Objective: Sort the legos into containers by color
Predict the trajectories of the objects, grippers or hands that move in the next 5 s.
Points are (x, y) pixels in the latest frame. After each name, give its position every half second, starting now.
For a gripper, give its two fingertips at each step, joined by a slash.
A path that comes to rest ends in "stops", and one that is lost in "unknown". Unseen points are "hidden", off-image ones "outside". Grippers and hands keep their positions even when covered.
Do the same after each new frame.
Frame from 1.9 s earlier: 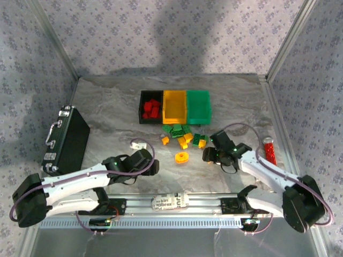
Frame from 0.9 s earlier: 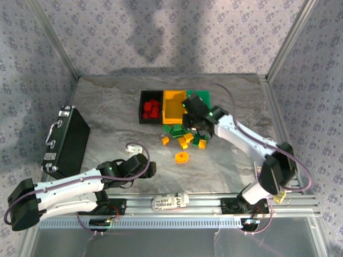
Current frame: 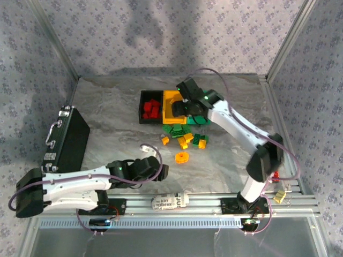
yellow rounded brick: (182, 157) (182, 157) (182, 157) (182, 157) hidden hidden (175, 110) (175, 111) (175, 112) (175, 112) hidden
robot's left gripper: (149, 164)/(165, 167) (168, 158)/(184, 163) (175, 153)/(190, 160) (177, 156)/(185, 160) (175, 148)/(183, 151) (168, 115)/(177, 116) (168, 101)/(182, 102) (164, 109)/(180, 112) (156, 135)/(169, 137) (160, 141)/(168, 143) (167, 134)/(171, 136)
robot's right gripper: (177, 110)/(191, 109) (203, 134)/(219, 135) (213, 142)/(230, 145) (216, 144)/(232, 149) (218, 146)/(233, 151) (218, 148)/(233, 153) (218, 150)/(233, 155) stops

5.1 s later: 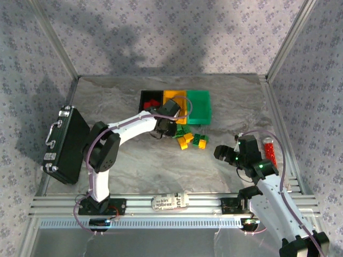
small yellow brick: hidden (159, 144) (159, 145) (159, 147) hidden hidden (174, 99) hidden (172, 104) stops
robot's left gripper: (168, 131)/(172, 132) (171, 116)/(179, 118) (149, 142)/(162, 145) (154, 145)/(163, 147) (159, 139)/(164, 140) (173, 106)/(177, 107) (169, 89)/(183, 92) (170, 110)/(182, 118) (155, 133)/(169, 138) (151, 154)/(166, 157) (147, 157)/(162, 159)
robot's right gripper: (217, 151)/(231, 156) (217, 152)/(231, 157) (217, 154)/(231, 159) (217, 154)/(231, 159) (217, 154)/(231, 159) (217, 154)/(231, 159) (217, 154)/(230, 160) (216, 156)/(229, 161) (209, 151)/(219, 153) (198, 141)/(208, 143) (201, 140)/(208, 141)

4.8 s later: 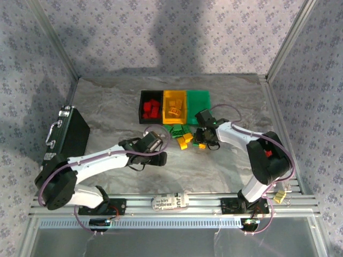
yellow square brick: (202, 145) (205, 146) (200, 135) (185, 118) (176, 108) stops
long yellow brick: (182, 142) (181, 143) (181, 143) (181, 143) (181, 143) (181, 143) hidden (181, 143) (179, 141) (176, 124) (173, 105)
robot's left gripper: (148, 157)/(163, 159) (147, 157)/(162, 159) (148, 156)/(162, 158) (150, 158)/(165, 159) (153, 157)/(168, 159) (172, 147)/(187, 149) (173, 146)/(186, 147) (176, 143)/(188, 144) (175, 145)/(180, 145) (171, 116)/(177, 116) (168, 103)/(183, 105)
robot's right gripper: (199, 140)/(207, 141) (203, 141)/(209, 143) (199, 130)/(204, 130) (173, 103)/(180, 104) (180, 106)/(193, 107) (201, 122)/(214, 124) (211, 125)/(223, 129) (211, 128)/(223, 131) (212, 129)/(223, 132) (212, 130)/(224, 134) (213, 132)/(225, 136)

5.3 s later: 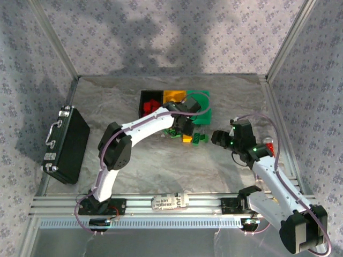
yellow square brick: (188, 138) (186, 138) (186, 138) (186, 137) (185, 130) (181, 113) (178, 96) (178, 101) hidden (178, 101) (178, 101)
robot's left gripper: (173, 126)/(187, 130) (177, 133)/(191, 137) (180, 135)/(192, 138) (183, 136)/(191, 137) (181, 137)/(188, 139) (176, 118)/(183, 119) (172, 88)/(185, 87) (166, 106)/(179, 109) (153, 128)/(167, 132) (156, 132)/(169, 134) (148, 141)/(162, 142)
robot's right gripper: (215, 136)/(226, 140) (215, 138)/(226, 142) (217, 139)/(228, 143) (218, 139)/(229, 143) (219, 139)/(230, 143) (220, 142)/(230, 146) (219, 144)/(230, 148) (219, 145)/(231, 150) (214, 141)/(227, 145) (198, 135)/(208, 137) (192, 135)/(202, 136)

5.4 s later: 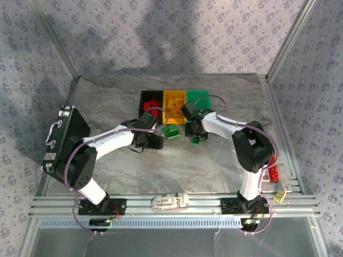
dark green rectangular brick: (196, 139) (196, 140) (196, 140) (202, 104) (201, 105) (201, 105) (201, 105) (201, 105) (201, 105) hidden hidden
long green brick: (174, 134) (174, 134) (174, 134) (174, 134) (174, 134) hidden (174, 134) (176, 132) (180, 127) hidden hidden
robot's left gripper: (146, 144)/(160, 145) (145, 146)/(159, 146) (146, 145)/(159, 145) (150, 148)/(163, 149) (159, 142)/(172, 143) (167, 137)/(181, 137) (167, 135)/(182, 134) (171, 137)/(180, 138) (188, 104)/(199, 105) (182, 109)/(196, 113) (177, 112)/(191, 118)
robot's right gripper: (190, 133)/(200, 134) (192, 138)/(203, 138) (194, 139)/(200, 140) (201, 106)/(208, 107) (196, 114)/(210, 115) (206, 121)/(220, 123) (210, 122)/(223, 125) (212, 122)/(226, 126) (215, 128)/(229, 132) (218, 130)/(231, 135) (207, 141)/(220, 143)

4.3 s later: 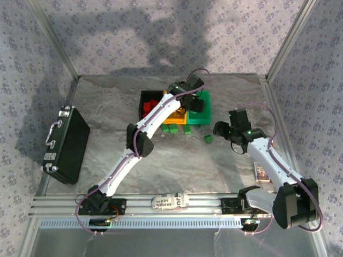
small green brick: (208, 139) (208, 139) hidden hidden hidden hidden (193, 107) (193, 107) (193, 107) hidden hidden
robot's left gripper: (184, 107)/(198, 109) (183, 112)/(197, 116) (144, 128)/(160, 134) (146, 141)/(162, 145) (147, 144)/(163, 145) (157, 134)/(172, 135) (170, 130)/(184, 131) (171, 128)/(182, 128) (173, 130)/(179, 130) (191, 101)/(199, 103) (176, 109)/(190, 117)
robot's right gripper: (218, 129)/(231, 134) (213, 135)/(226, 138) (204, 140)/(217, 140) (205, 138)/(210, 138) (195, 103)/(208, 103) (193, 119)/(208, 118) (204, 126)/(218, 127) (207, 127)/(221, 129) (207, 128)/(221, 130) (213, 129)/(227, 132) (214, 131)/(228, 134)

